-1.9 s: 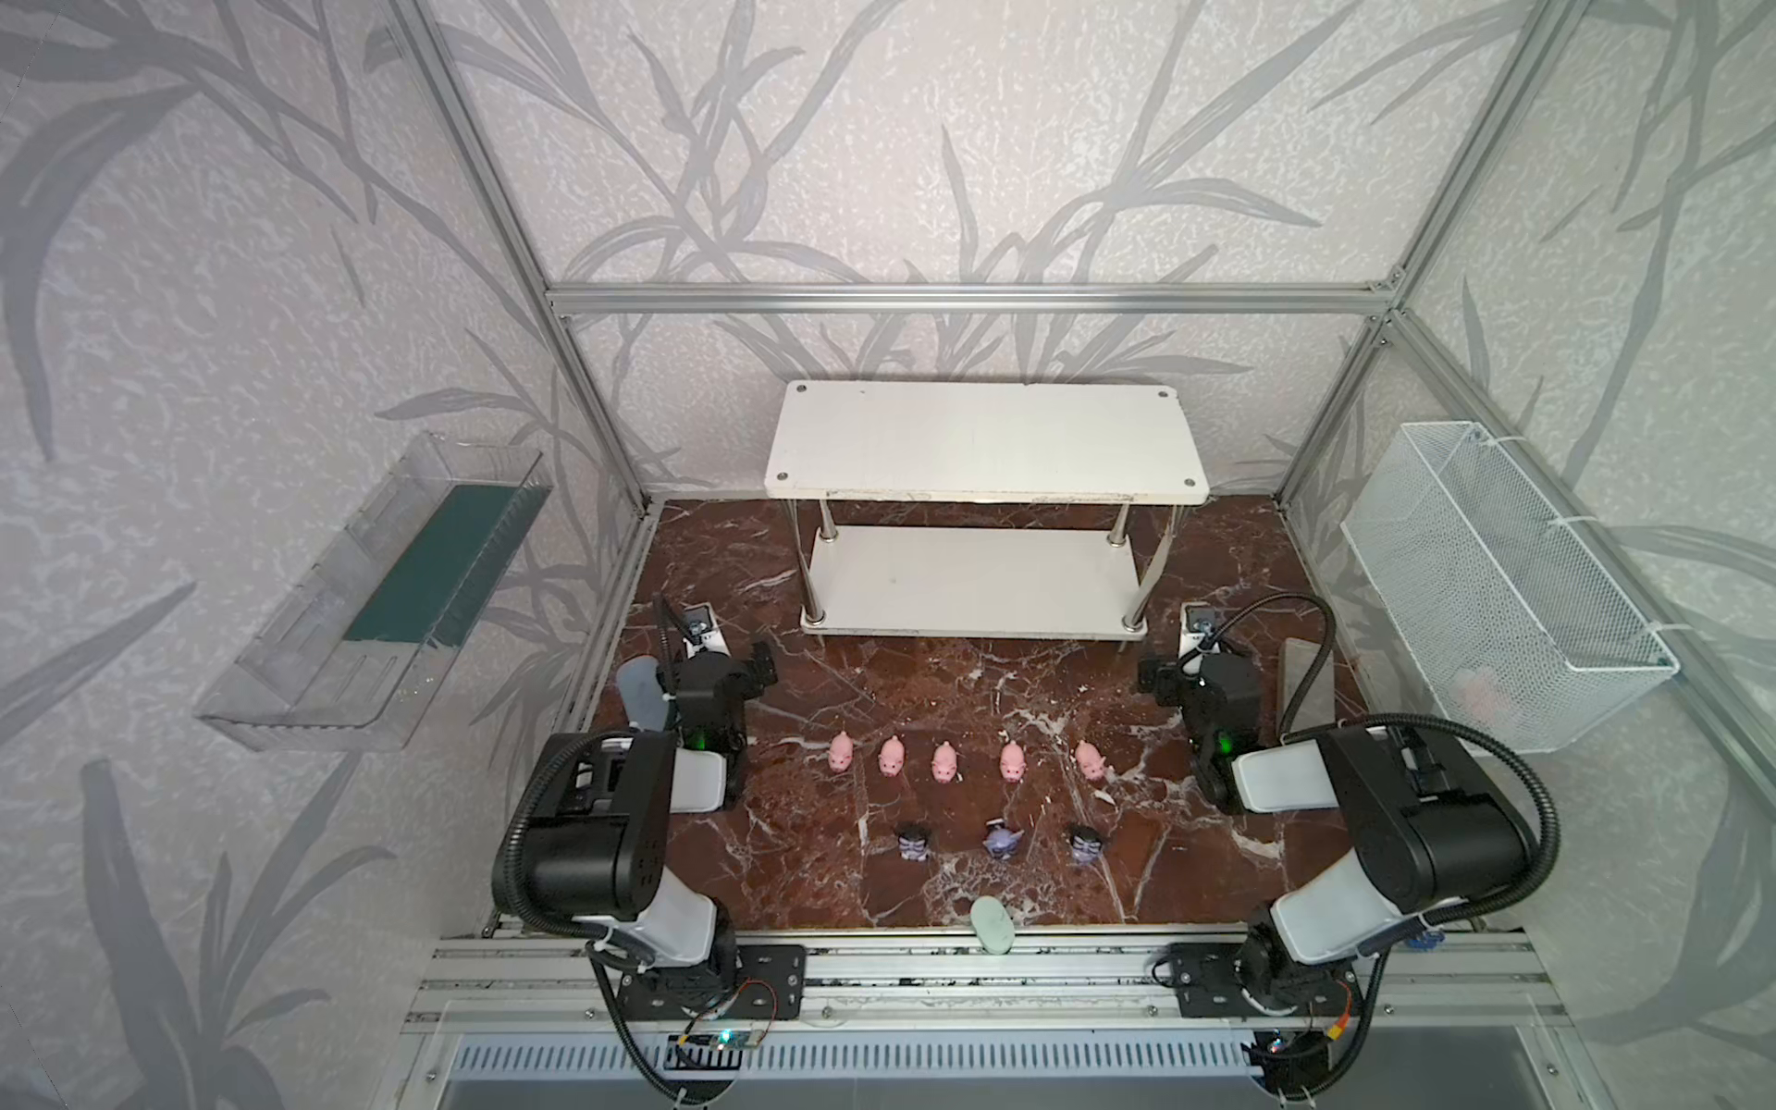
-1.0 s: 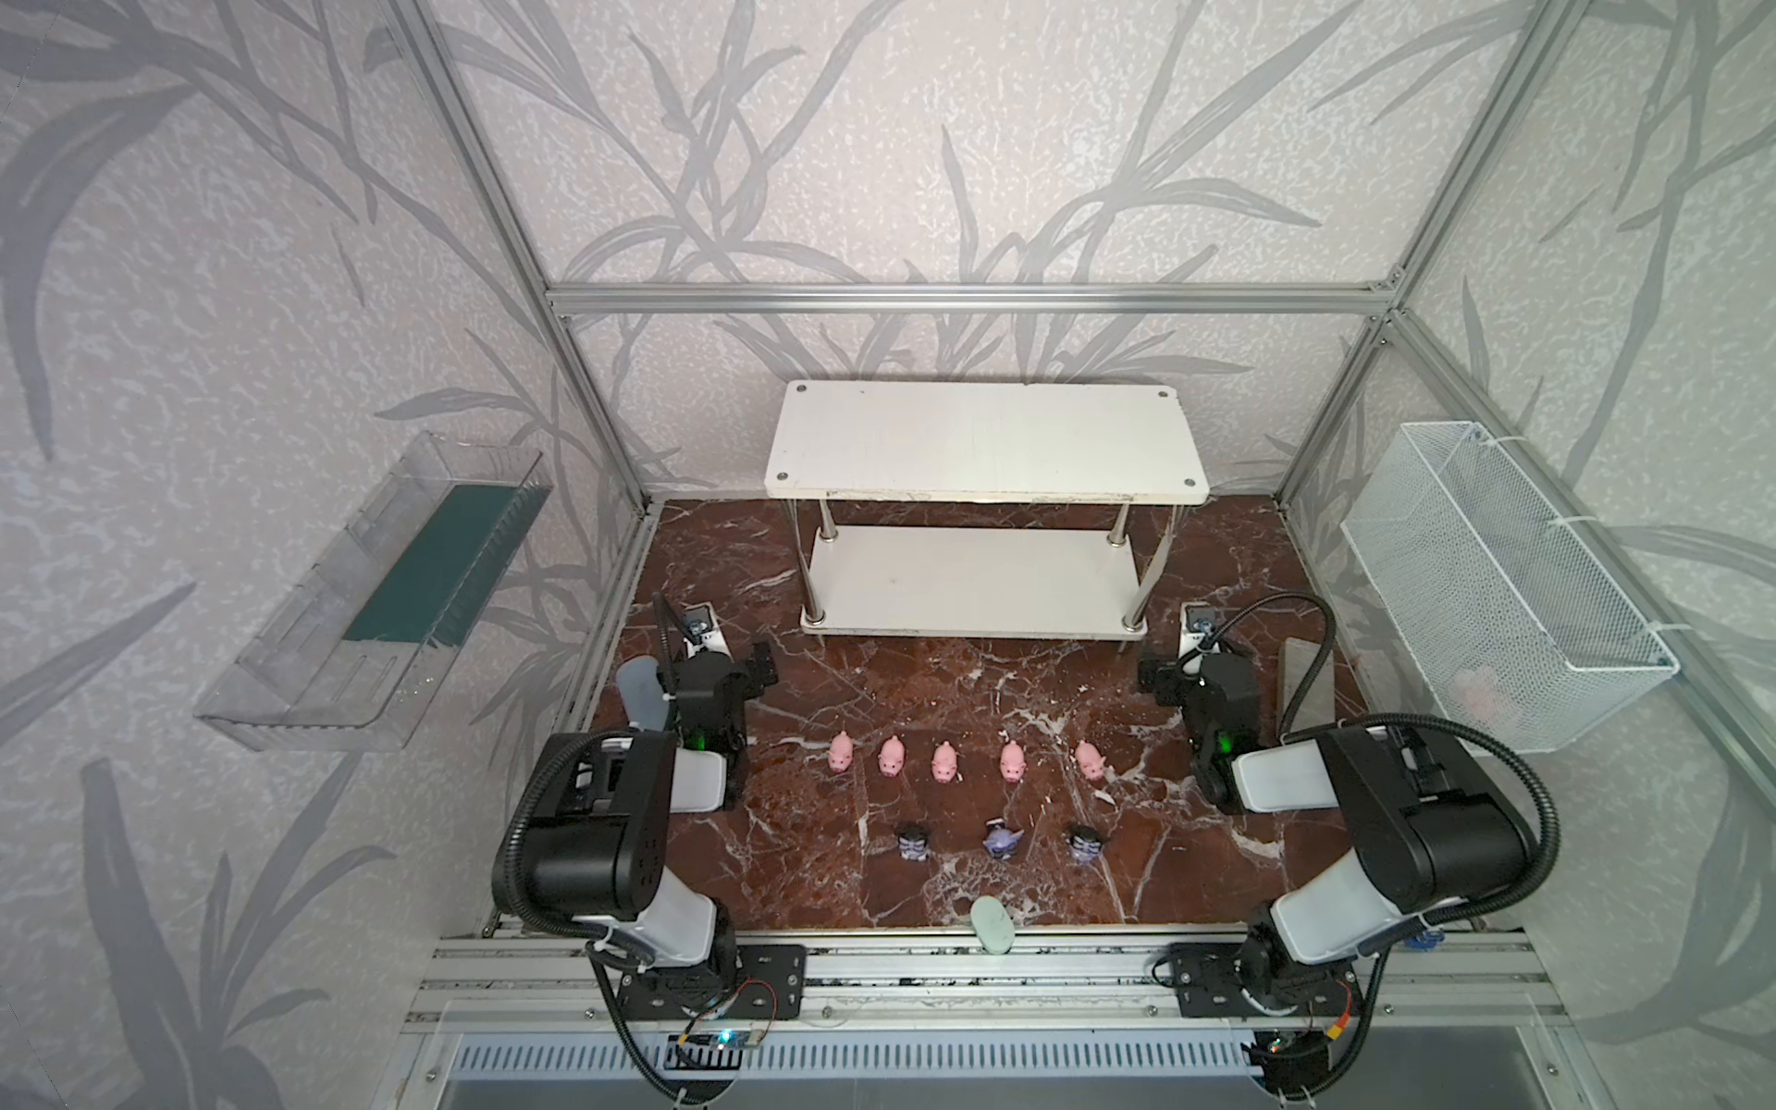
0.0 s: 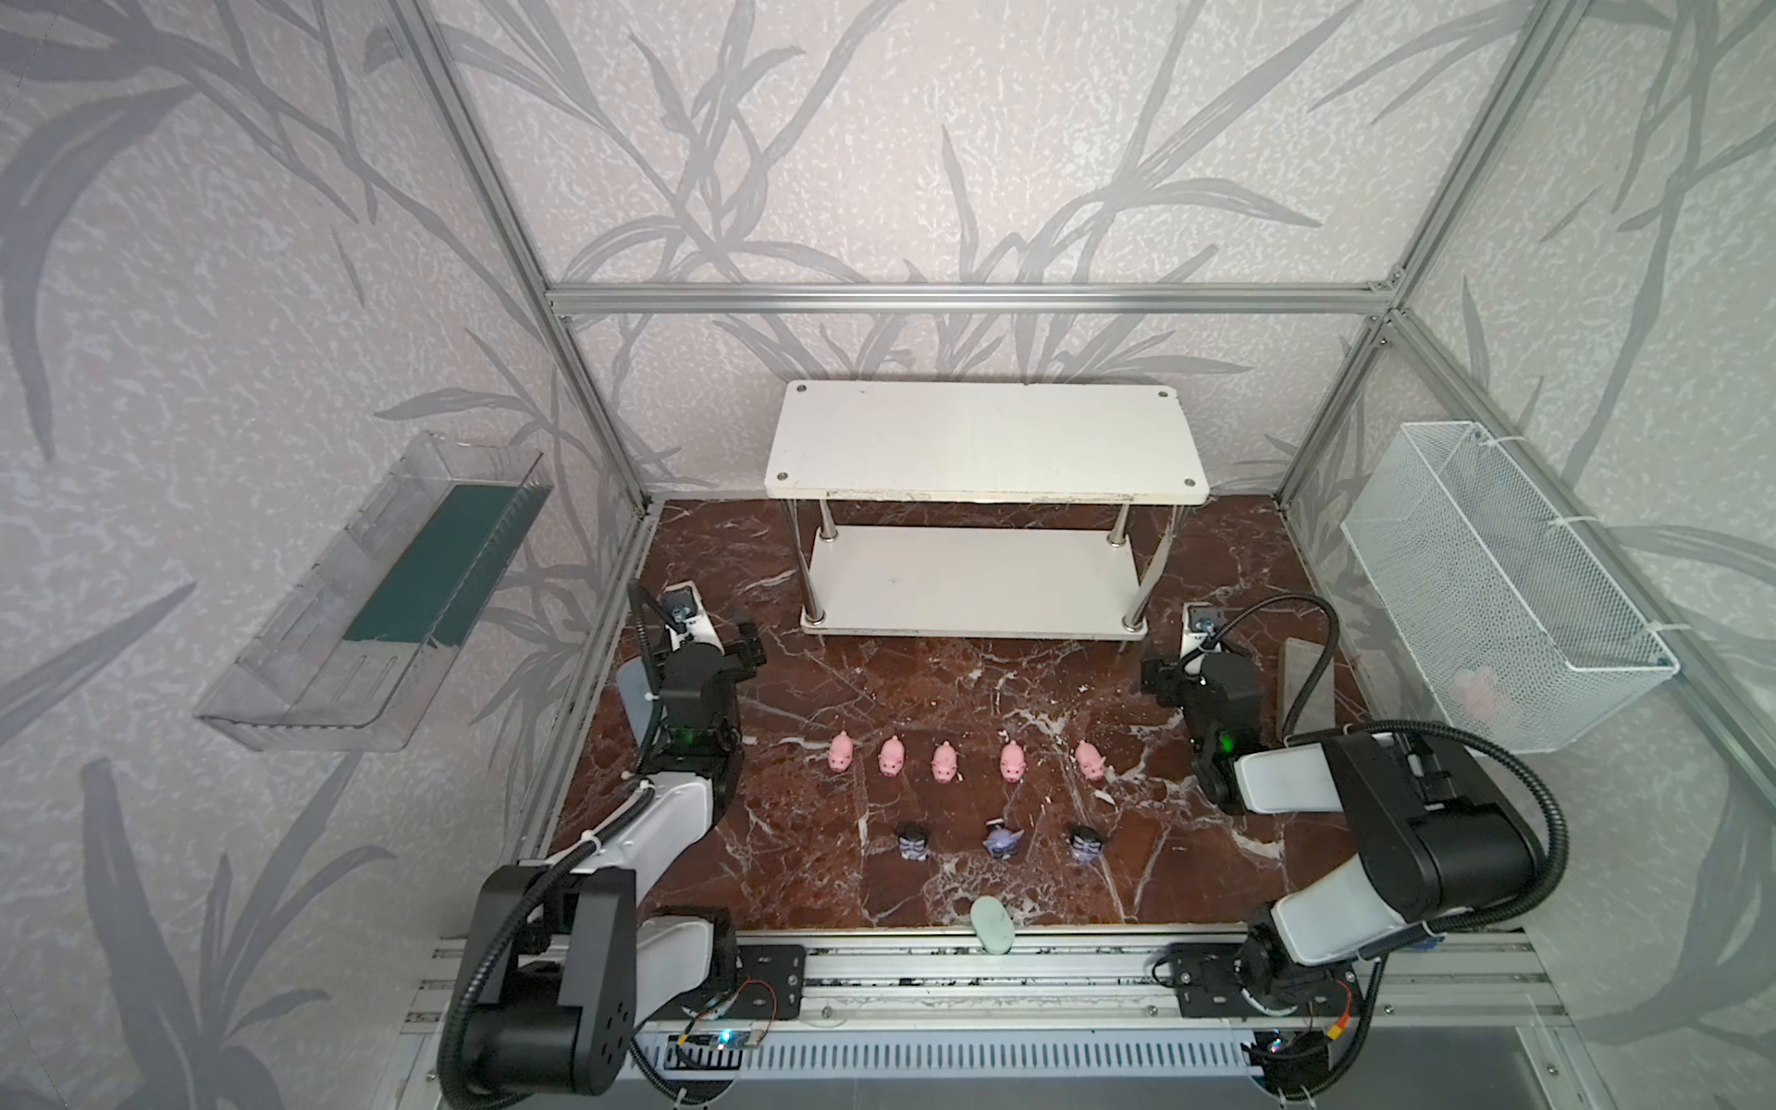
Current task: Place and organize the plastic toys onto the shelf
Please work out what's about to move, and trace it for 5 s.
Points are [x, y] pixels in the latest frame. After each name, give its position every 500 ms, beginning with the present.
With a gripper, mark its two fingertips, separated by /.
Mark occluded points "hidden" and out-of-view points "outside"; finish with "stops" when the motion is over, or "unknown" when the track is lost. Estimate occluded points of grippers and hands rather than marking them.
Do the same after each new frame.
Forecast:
robot's left gripper: [671, 625]/[737, 608] [695, 631]/[760, 613] [678, 675]/[741, 643] [697, 686]/[759, 656] [705, 686]/[766, 656] [713, 681]/[774, 652] stops
robot's right gripper: [1152, 642]/[1217, 640] [1162, 613]/[1232, 613] [1168, 661]/[1239, 664] [1112, 762]/[1174, 746] [1084, 842]/[1143, 810] [1064, 857]/[1118, 826] [1062, 857]/[1107, 834] [1068, 855]/[1106, 838] [1066, 850]/[1104, 835] [1068, 845]/[1094, 834] [1078, 834]/[1102, 822]

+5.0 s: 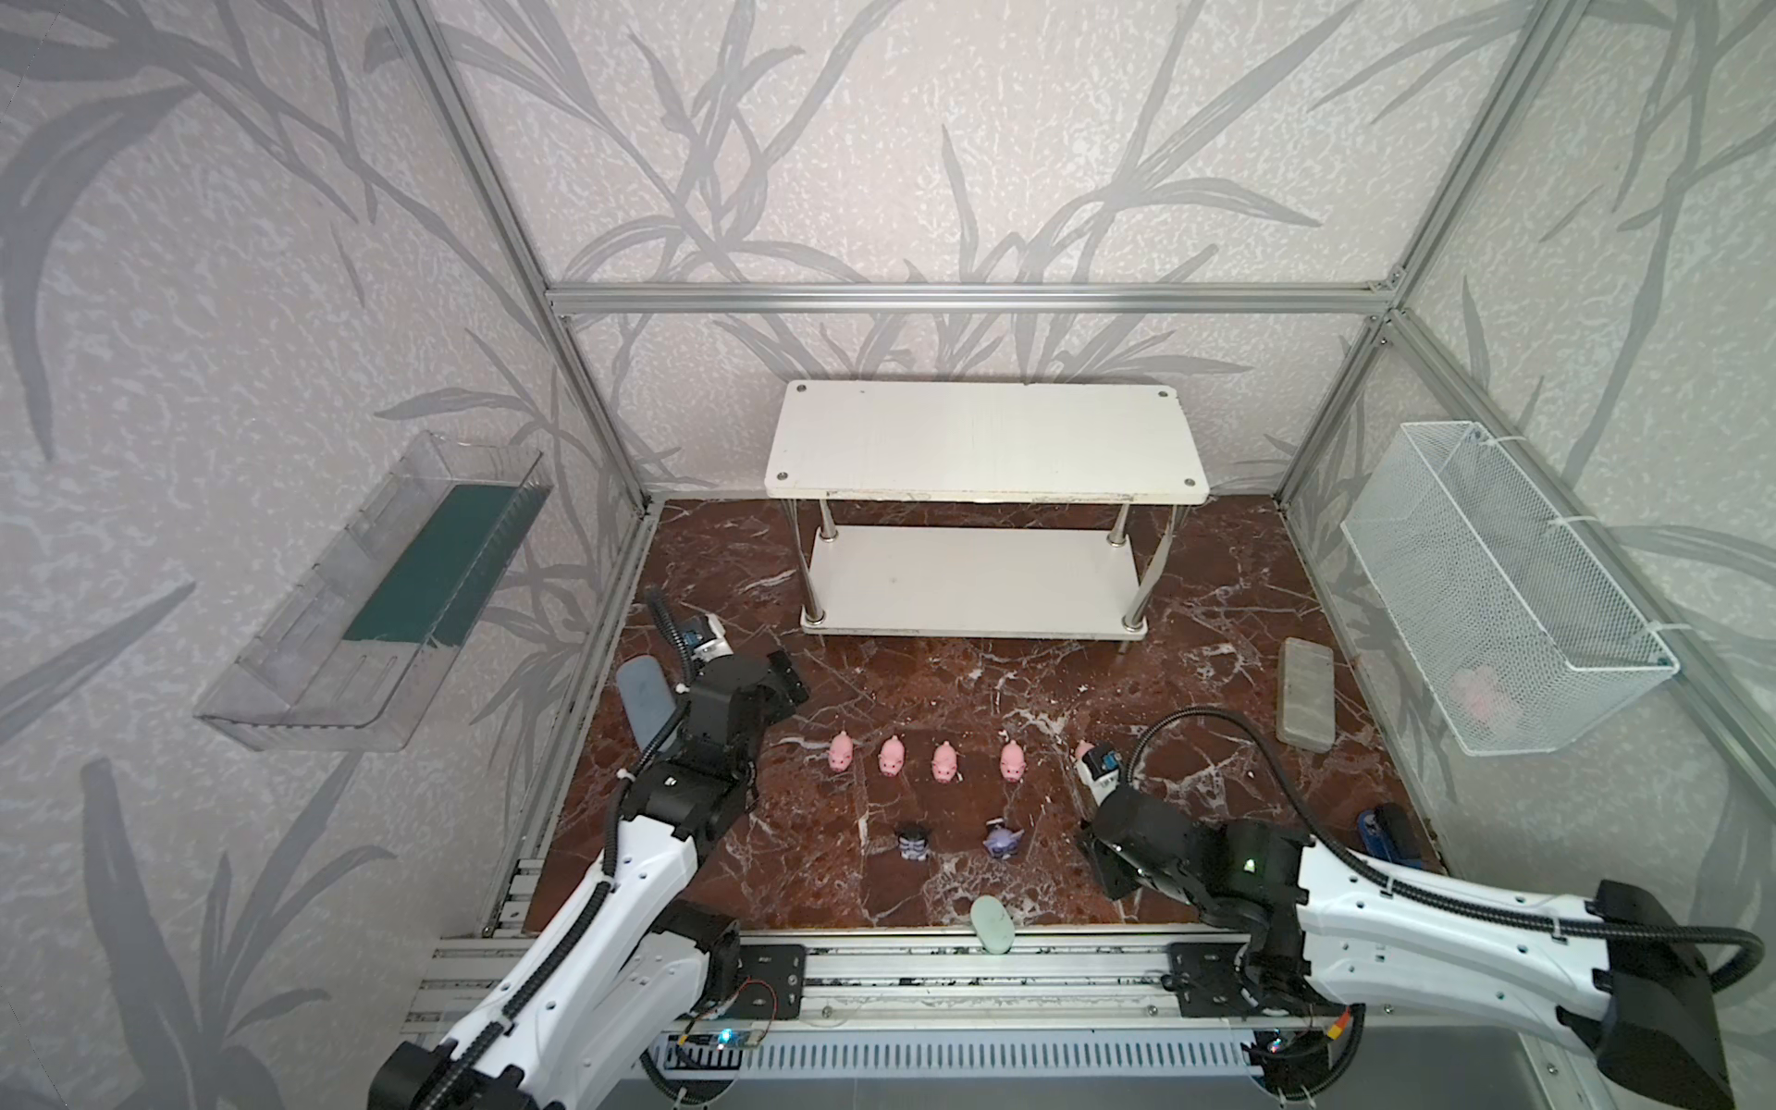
robot's right gripper: [1078, 840]/[1102, 827] [1051, 713]/[1074, 701] [1054, 647]/[1076, 638] [1051, 616]/[1073, 608] [1055, 606]/[1077, 599] [1054, 599]/[1074, 592] [1054, 597]/[1075, 591] [1054, 598]/[1079, 590] [1052, 598]/[1081, 589] [1055, 605]/[1085, 596] [1061, 613]/[1093, 604]

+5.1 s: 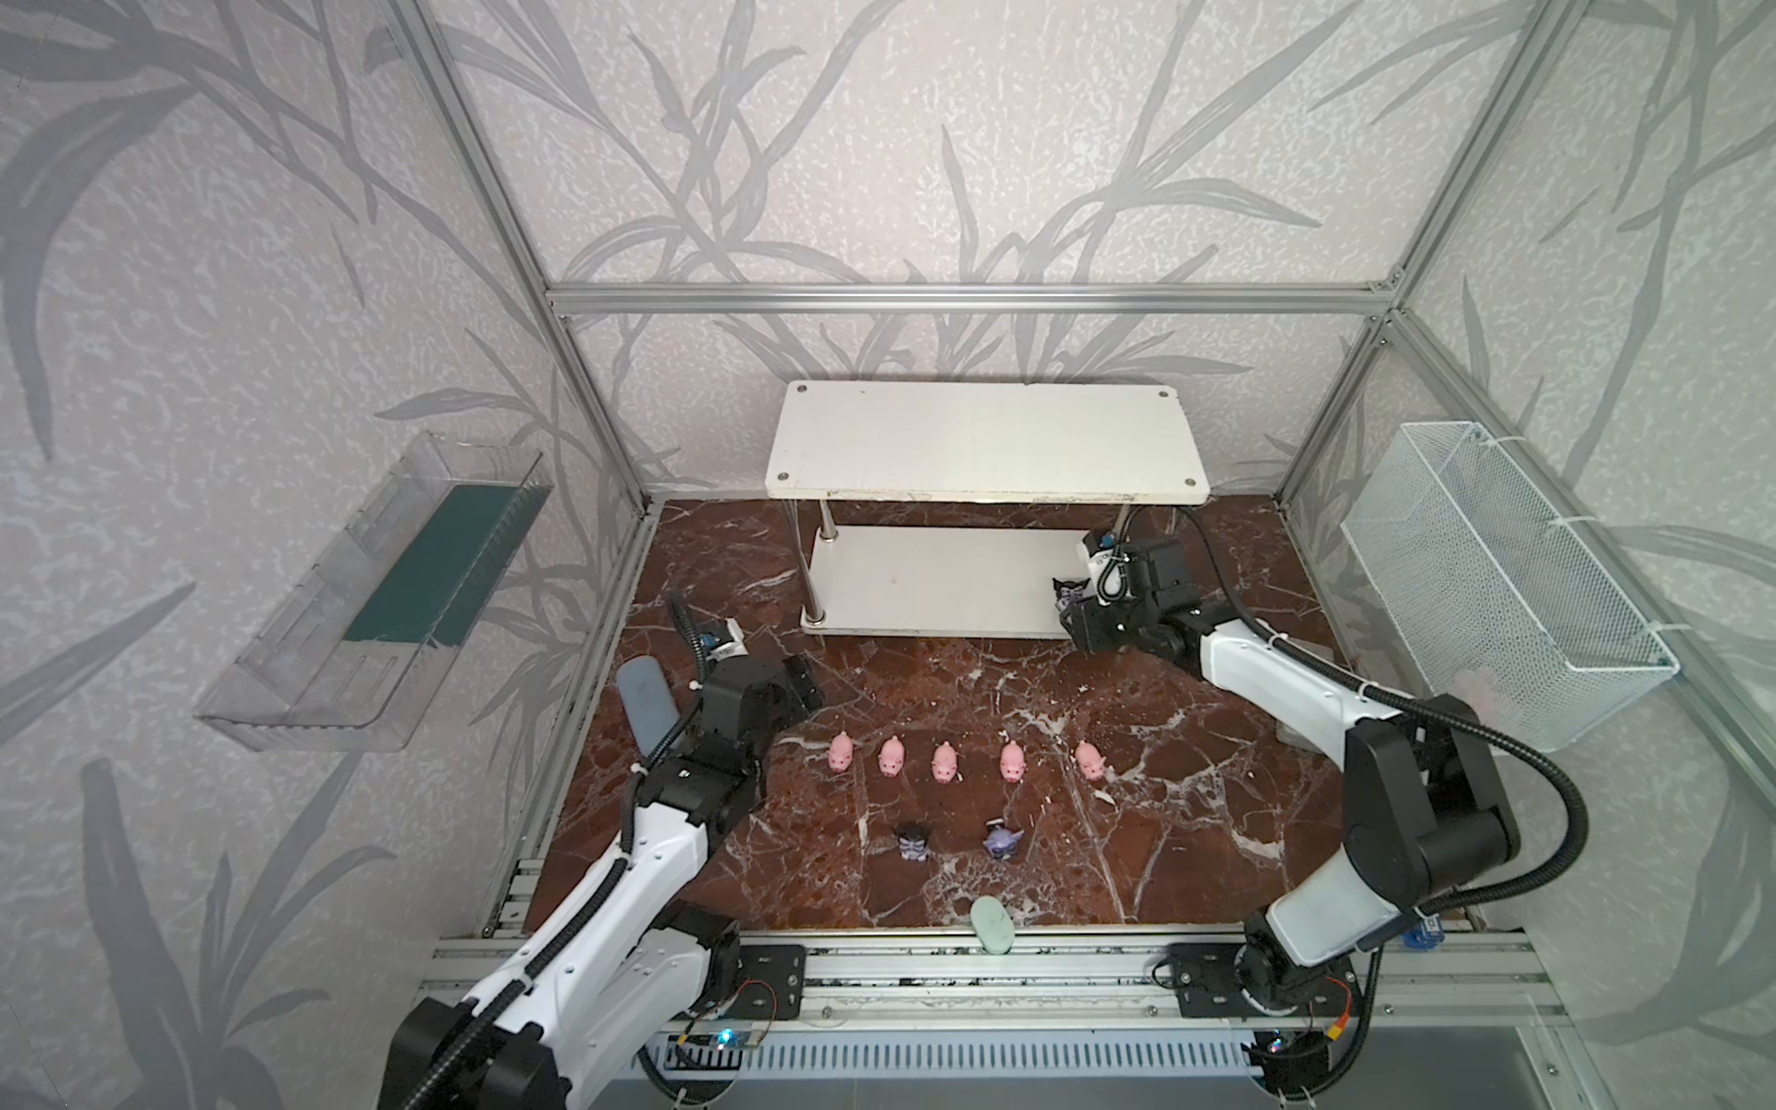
robot's left gripper: [748, 685]/[805, 659] [748, 701]/[807, 675] [776, 714]/[836, 693] stops
robot's right gripper: [1062, 617]/[1095, 608] [1087, 641]/[1120, 633] [1043, 797]/[1073, 774] [1013, 877]/[1055, 840] [979, 874]/[1023, 843] [977, 864]/[1018, 839] [980, 853]/[1016, 834] [987, 848]/[1011, 836] [989, 832]/[1015, 820] [989, 706]/[1015, 697] [978, 658]/[1003, 650]

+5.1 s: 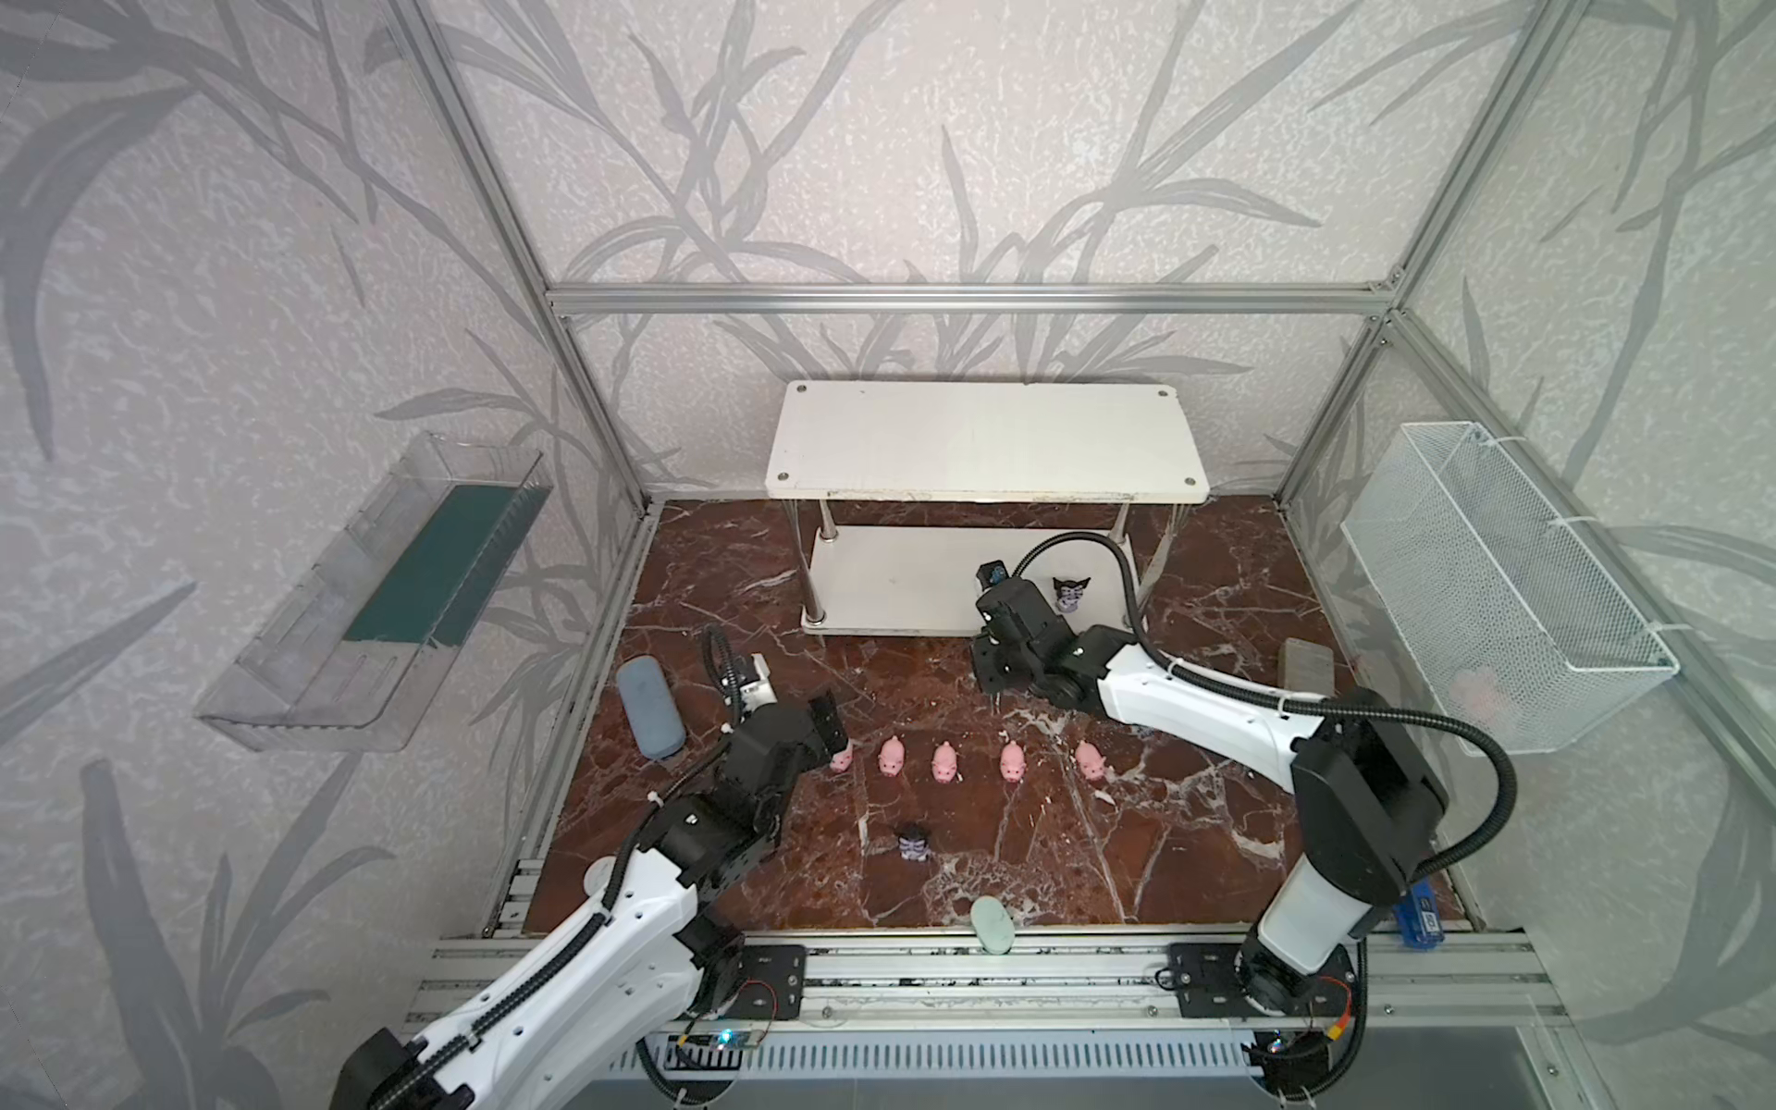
robot's right gripper: [976, 650]/[1000, 642] [970, 621]/[994, 613] [984, 616]/[1007, 609] [988, 597]/[1011, 590] [986, 600]/[1008, 593] [987, 603]/[1010, 596] [985, 604]/[1012, 595] [983, 607]/[1015, 597] [988, 602]/[1021, 593] [997, 608]/[1031, 599] [1017, 634]/[1052, 622]

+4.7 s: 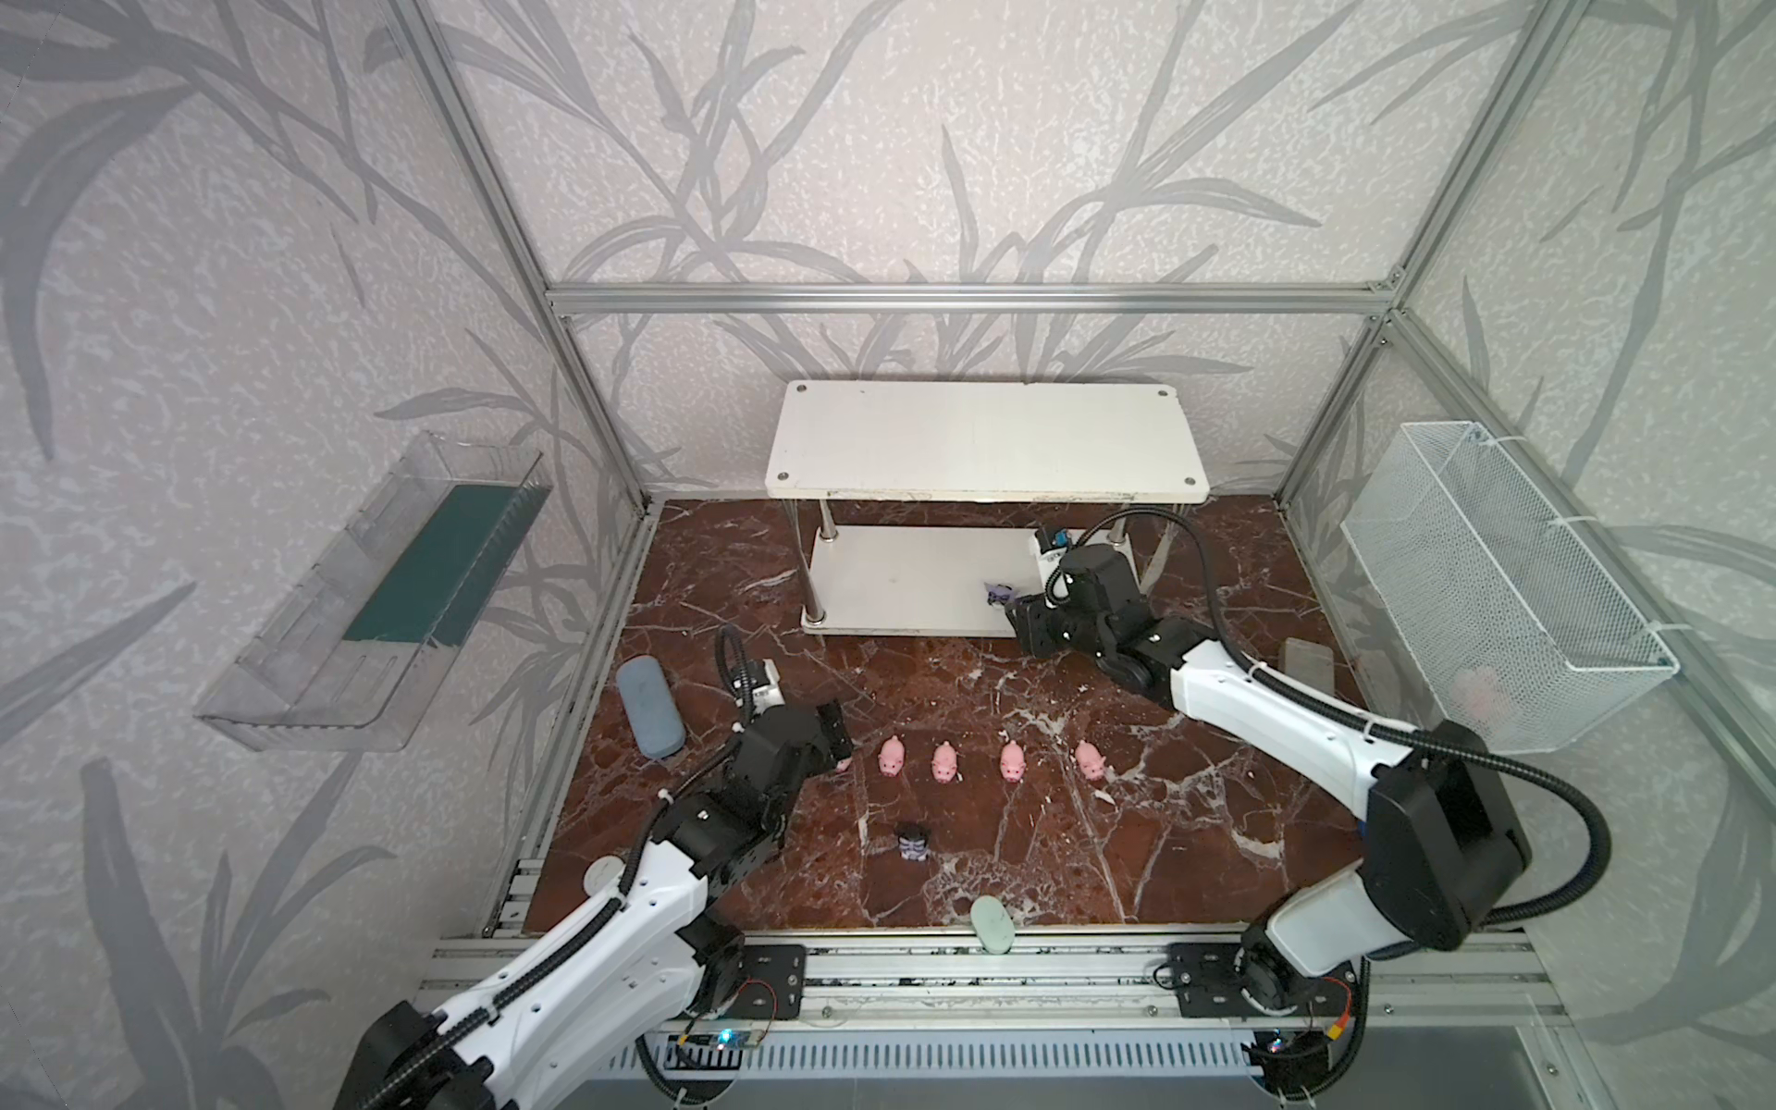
robot's left gripper: [776, 724]/[837, 704] [816, 756]/[880, 749] [858, 802]/[927, 812] [876, 838]/[949, 853] [873, 839]/[947, 846] [874, 840]/[939, 843] [887, 839]/[938, 843] [893, 838]/[935, 842] [901, 837]/[933, 840] stops
robot's right gripper: [1006, 609]/[1041, 599] [1038, 657]/[1075, 644] [1070, 693]/[1108, 683] [1071, 710]/[1108, 700] stops

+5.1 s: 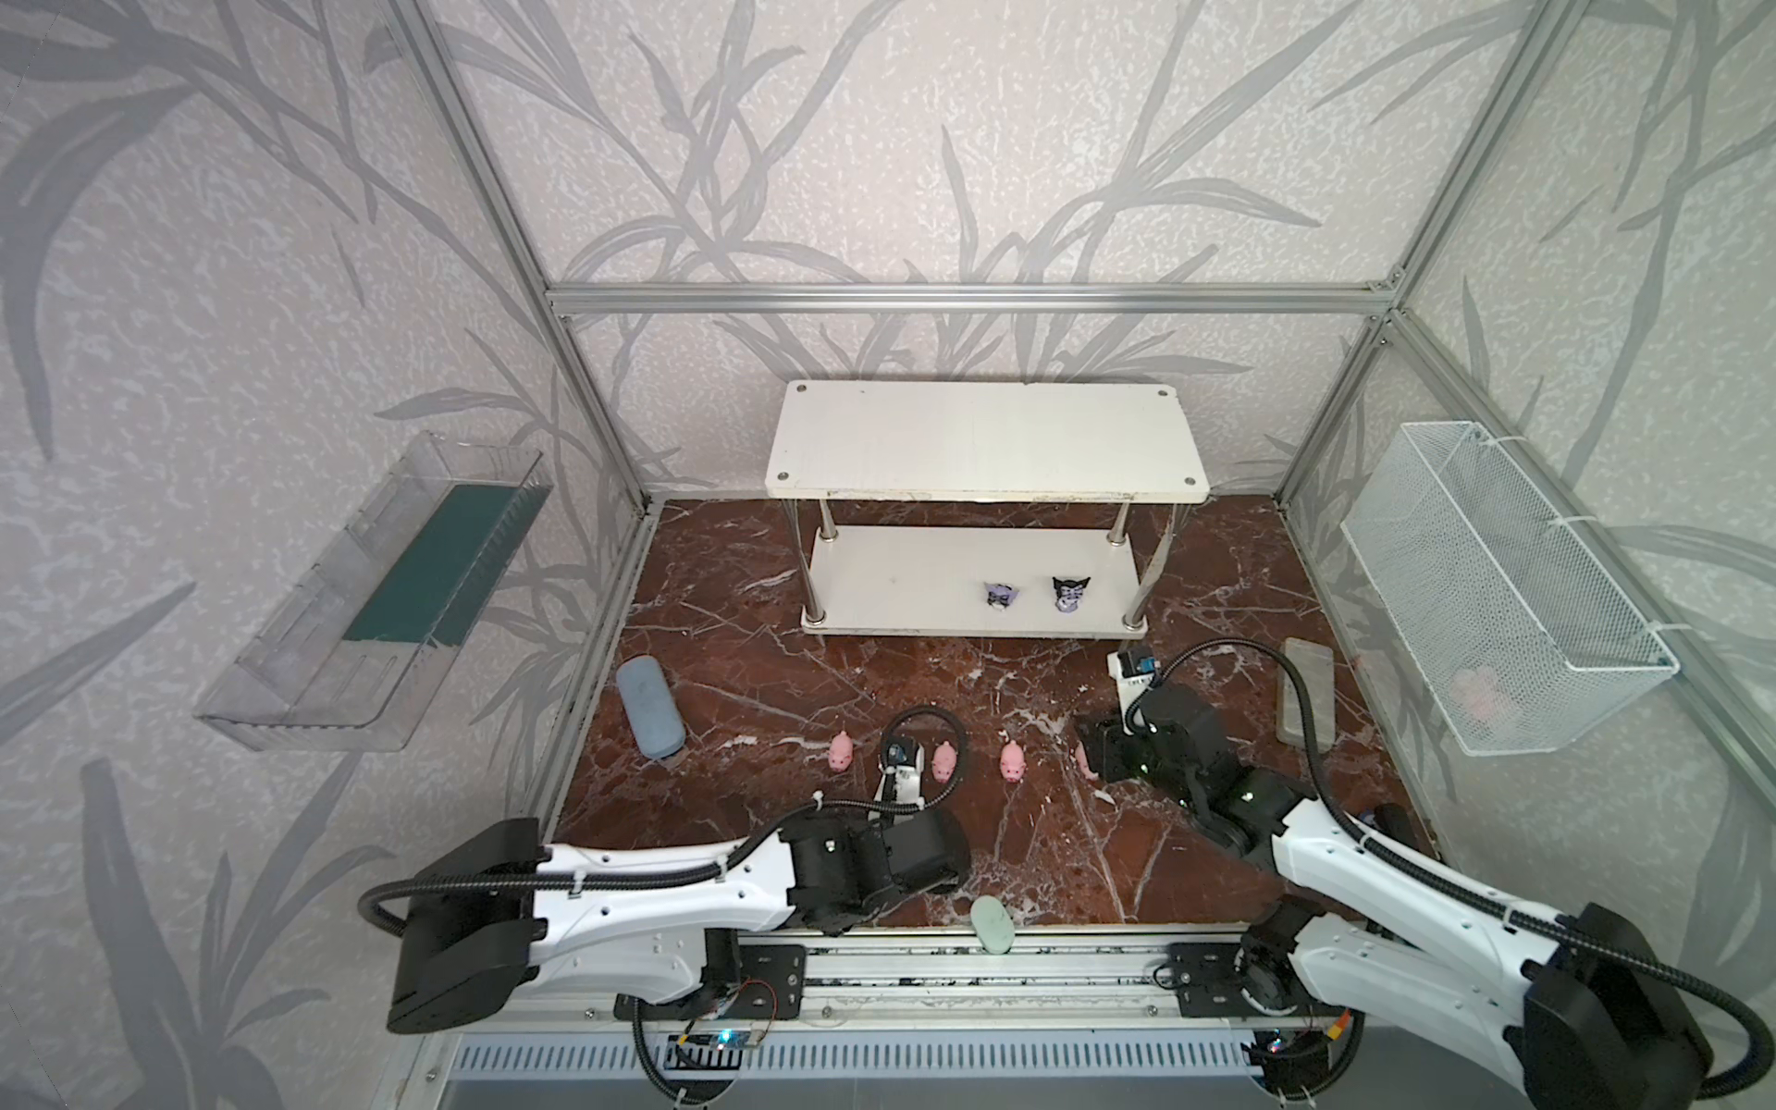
robot's left gripper: [906, 821]/[932, 825] [890, 745]/[916, 749] [901, 671]/[925, 675] [926, 632]/[948, 636] [924, 615]/[946, 620] [919, 601]/[940, 605] [914, 596]/[935, 600] [905, 584]/[926, 588] [899, 581]/[923, 585] stops

